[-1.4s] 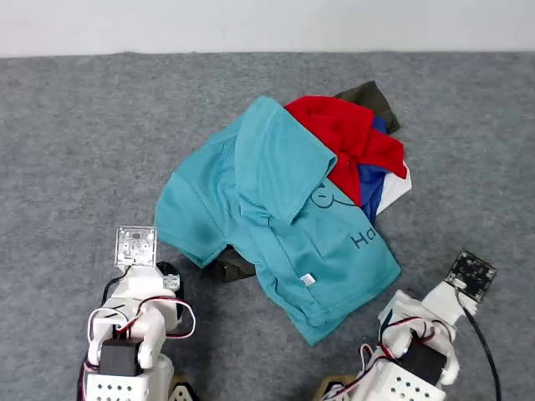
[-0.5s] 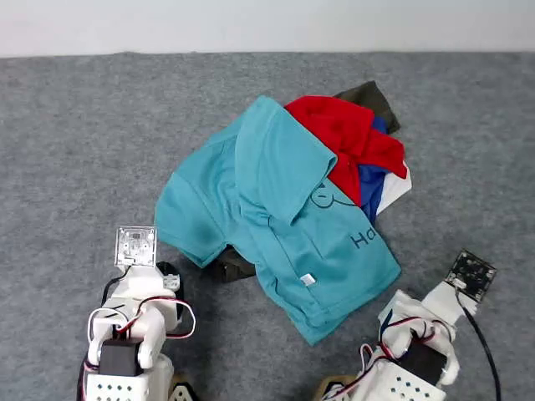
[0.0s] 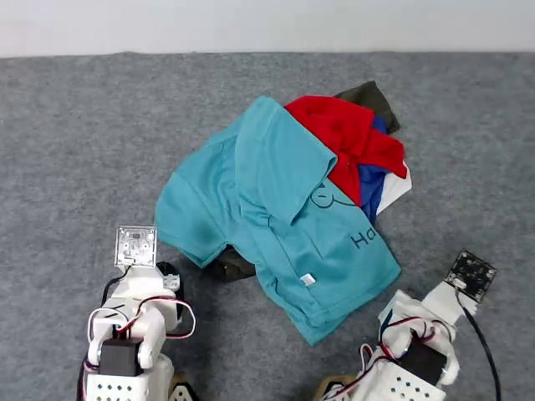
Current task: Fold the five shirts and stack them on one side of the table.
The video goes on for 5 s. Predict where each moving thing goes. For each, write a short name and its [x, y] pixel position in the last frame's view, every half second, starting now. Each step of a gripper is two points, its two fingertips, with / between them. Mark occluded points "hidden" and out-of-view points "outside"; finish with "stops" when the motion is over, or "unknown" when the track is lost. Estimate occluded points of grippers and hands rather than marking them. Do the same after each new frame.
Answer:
teal printed shirt: [277, 219] [277, 219] [277, 219] [277, 219] [277, 219] [277, 218] [278, 218] [277, 215] [271, 206] [213, 177] [52, 175]
red shirt: [330, 154] [330, 154] [330, 154] [330, 154] [330, 154] [330, 154] [330, 154] [329, 153] [326, 152] [283, 159] [113, 189]
royal blue shirt: [328, 189] [328, 189] [328, 189] [328, 189] [328, 189] [328, 189] [328, 189] [327, 188] [323, 186] [269, 189] [96, 222]
white shirt: [355, 189] [355, 189] [355, 189] [355, 189] [355, 189] [355, 189] [355, 189] [354, 189] [350, 190] [286, 206] [104, 240]
dark olive shirt: [306, 180] [306, 180] [306, 180] [306, 180] [306, 180] [306, 180] [306, 180] [305, 178] [301, 168] [252, 162] [115, 190]
left gripper: [164, 267]/[171, 271] [164, 267]/[171, 271] [164, 267]/[171, 271] [165, 251]/[178, 265] [167, 223]/[190, 257] [188, 229]/[208, 257] [213, 243]/[228, 259] [230, 250]/[239, 255] [209, 223]/[217, 228] [138, 177]/[145, 181] outside

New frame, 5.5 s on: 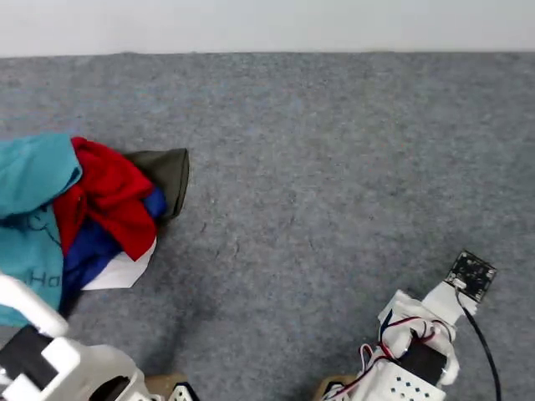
teal printed shirt: [18, 217] [14, 220] [10, 224] [7, 224] [8, 216] [7, 208] [10, 190] [58, 154] [255, 173] [288, 246] [286, 263]
red shirt: [85, 197] [83, 198] [79, 198] [74, 198] [72, 199] [70, 199] stops
left gripper: outside outside [18, 203]/[46, 215] [8, 200]/[27, 211] outside outside outside outside [252, 127]/[259, 134] [254, 216]/[271, 231] [216, 240]/[225, 247]

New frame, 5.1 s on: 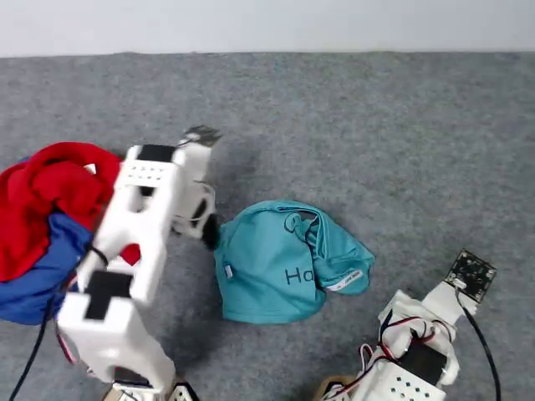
red shirt: [67, 199] [49, 191] [37, 185] [43, 182] stops
royal blue shirt: [65, 248] [53, 244] [43, 242] [43, 249] stops
white shirt: [100, 253] [85, 248] [75, 245] [80, 247] stops
left gripper: [206, 241]/[213, 246] [132, 227]/[140, 231] [88, 216]/[96, 220] [160, 231]/[169, 236] [183, 274]/[190, 277] [137, 264]/[144, 268] [97, 259]/[103, 264] stops
right gripper: [401, 316]/[395, 312] [401, 316]/[395, 312] [401, 316]/[395, 312] [401, 315]/[395, 312] [393, 304]/[386, 303] [352, 283]/[345, 286] [280, 269]/[273, 276] [236, 288]/[221, 305] [234, 282]/[213, 312] [244, 291]/[219, 312] [224, 279]/[216, 286]

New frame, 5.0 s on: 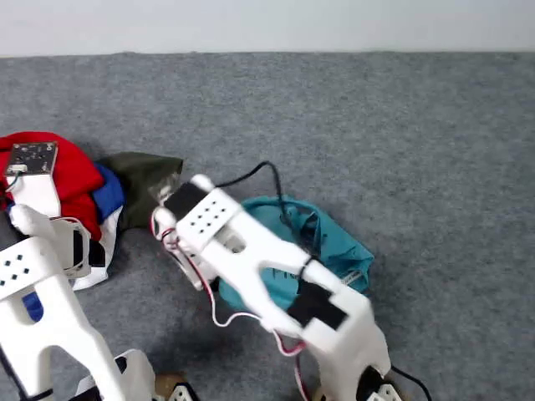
teal printed shirt: [289, 257] [295, 245] [294, 246] [285, 250] [276, 254] [304, 263] [341, 273] [356, 278] stops
left gripper: [97, 259]/[103, 264] [97, 259]/[103, 264] [95, 255]/[100, 260] [88, 246]/[94, 251] [82, 237]/[88, 242] [117, 212]/[130, 228] [162, 183]/[184, 212] [216, 175]/[241, 207] [276, 182]/[299, 209] [336, 188]/[358, 211] [340, 202]/[353, 215]
right gripper: [224, 279]/[216, 286] [236, 264]/[228, 271] [244, 264]/[236, 272] [245, 247]/[237, 255] [246, 231]/[239, 237] [325, 239]/[317, 245] [422, 253]/[413, 259] [460, 262]/[451, 267] [458, 267]/[449, 271] [456, 272]/[446, 276] [456, 272]/[446, 276]

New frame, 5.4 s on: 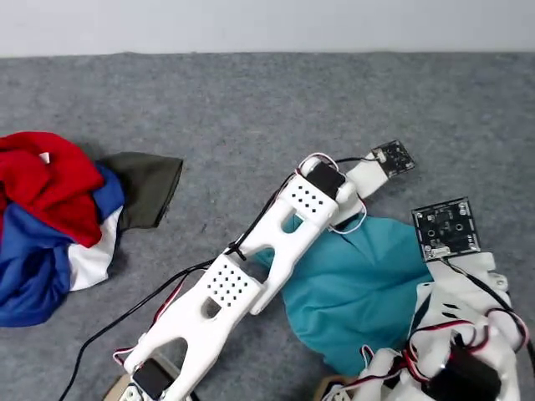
teal printed shirt: [358, 282] [361, 242] [354, 202] [324, 185] [286, 174] [259, 180] [269, 210] [281, 209] [281, 210] [280, 227] [278, 243]
left gripper: [343, 214]/[349, 219] [300, 138]/[307, 143] [249, 83]/[256, 88] [182, 59]/[193, 64] [97, 31]/[115, 37] [41, 56]/[64, 60] [118, 75]/[134, 80] [192, 46]/[201, 52] [202, 70]/[210, 75] [197, 126]/[205, 131] [192, 181]/[199, 186]
right gripper: [456, 272]/[446, 276] [491, 236]/[481, 240] [502, 184]/[492, 190] [505, 156]/[492, 164] [523, 139]/[504, 150] [521, 155]/[502, 168] [469, 172]/[457, 181] [432, 136]/[423, 142] [417, 133]/[409, 139] [406, 163]/[397, 168] [394, 193]/[385, 197]

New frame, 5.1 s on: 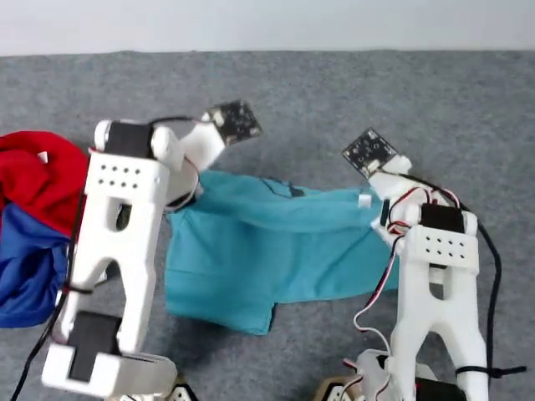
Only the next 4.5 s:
left gripper: [191, 192]/[198, 197] [168, 255]/[176, 261] [153, 233]/[171, 247] [160, 188]/[187, 206] [169, 183]/[185, 193] [171, 182]/[178, 187] [165, 188]/[172, 193] [166, 193]/[173, 197] [173, 174]/[181, 179] [174, 174]/[181, 179]
right gripper: [391, 199]/[383, 203] [404, 245]/[395, 248] [412, 228]/[384, 230] [404, 208]/[370, 213] [402, 209]/[382, 211] [400, 217]/[390, 217] [395, 243]/[384, 244] [395, 271]/[384, 273] stops

